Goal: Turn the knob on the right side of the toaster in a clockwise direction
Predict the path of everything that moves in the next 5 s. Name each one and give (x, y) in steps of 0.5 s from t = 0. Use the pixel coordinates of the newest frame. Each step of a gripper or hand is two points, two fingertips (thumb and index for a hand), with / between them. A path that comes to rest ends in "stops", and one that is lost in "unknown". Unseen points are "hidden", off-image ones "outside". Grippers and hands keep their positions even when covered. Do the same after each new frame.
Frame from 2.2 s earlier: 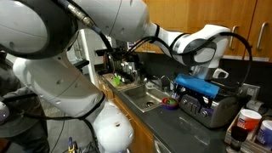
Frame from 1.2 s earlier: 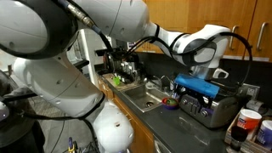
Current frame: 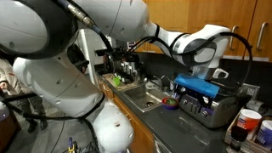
human hand on the left: outside outside outside outside outside outside outside (26, 82)/(32, 87) (29, 84)/(34, 88) (30, 86)/(36, 90) (30, 88)/(36, 92)
human hand on the right: (6, 84)/(7, 88) (9, 76)/(11, 79) (12, 70)/(14, 73) (12, 71)/(15, 74) (8, 63)/(11, 64) (5, 55)/(7, 54) outside outside outside outside (30, 76)/(31, 79)
gripper: (199, 112)/(180, 103) (199, 112)/(180, 103) (199, 112)/(180, 103) (199, 112)/(180, 103) (199, 112)/(180, 103) (199, 112)/(180, 103) (199, 112)/(180, 103) (197, 111)/(179, 102) (188, 110)/(173, 102) (187, 111)/(173, 103) (187, 112)/(174, 103)

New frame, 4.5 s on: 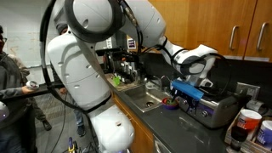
human hand on the left: (30, 86)/(36, 90) (30, 88)/(36, 92) (31, 89)/(37, 93) (33, 90)/(38, 95) (35, 92)/(40, 96) (38, 95)/(42, 97) (40, 96)/(44, 99) (41, 97)/(45, 99) (42, 96)/(46, 98) stops
human hand on the right: outside (30, 76)/(31, 79) (33, 78)/(34, 81) (36, 79)/(37, 82) (46, 78)/(47, 81) (63, 75)/(64, 78) (73, 73)/(74, 76) outside outside outside outside
gripper: (187, 111)/(173, 103) (187, 112)/(174, 103) (190, 115)/(178, 106) (196, 116)/(182, 108) (203, 113)/(189, 105) (205, 115)/(191, 106) (209, 116)/(194, 108) (209, 118)/(195, 109) (206, 120)/(192, 112) (206, 118)/(191, 111) (208, 118)/(193, 111)

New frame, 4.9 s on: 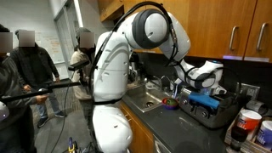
human hand on the right: outside outside outside outside outside (143, 80)/(146, 81) (146, 76)/(149, 76) (150, 77)/(154, 77) (151, 78)/(155, 77) stops
gripper: (208, 118)/(193, 111) (209, 116)/(195, 110) (211, 118)/(196, 111) (211, 118)/(197, 112) (211, 118)/(197, 112) (211, 118)/(198, 111) (213, 119)/(200, 111) (215, 119)/(201, 112) (214, 121)/(201, 115) stops

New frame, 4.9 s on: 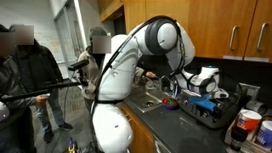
human hand on the left: (44, 96)/(48, 98) (41, 91)/(45, 94) (39, 89)/(44, 92) (41, 91)/(46, 94) (43, 93)/(48, 96) (44, 94)/(49, 96) (45, 94)/(50, 97) stops
human hand on the right: (153, 77)/(156, 76) (153, 77)/(157, 76) (153, 76)/(157, 76) (153, 76)/(157, 75) (153, 75)/(157, 74) (151, 78)/(153, 79) (147, 83)/(149, 86) (147, 85)/(148, 89) stops
gripper: (214, 122)/(202, 116) (213, 122)/(202, 116) (212, 119)/(199, 113) (210, 118)/(197, 111) (210, 118)/(197, 111) (210, 118)/(197, 112) (209, 119)/(197, 112) (209, 119)/(196, 112) (215, 120)/(202, 113) (212, 119)/(200, 112) (210, 121)/(198, 114)

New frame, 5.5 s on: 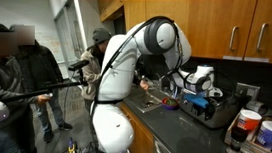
human hand on the left: (45, 96)/(50, 99) (43, 97)/(47, 103) (41, 98)/(45, 105) (42, 100)/(45, 106) (42, 100)/(45, 106) (40, 97)/(44, 102) (35, 92)/(40, 96) (22, 86)/(29, 91) (8, 81)/(14, 86) outside outside
human hand on the right: (147, 85)/(148, 89) (146, 84)/(147, 88) (145, 85)/(147, 88) (146, 86)/(147, 91) (144, 78)/(146, 81) (148, 77)/(151, 78) (144, 81)/(146, 83) (136, 88)/(139, 90) (134, 87)/(138, 87) (131, 86)/(135, 86) (127, 80)/(131, 78)
gripper: (207, 120)/(198, 115) (206, 120)/(201, 117) (204, 119)/(200, 115) (203, 119)/(199, 114) (199, 117)/(196, 112) (198, 116)/(195, 111) (200, 118)/(195, 110) (203, 122)/(194, 109) (198, 128)/(188, 115) (197, 141)/(184, 126) (196, 142)/(183, 126)

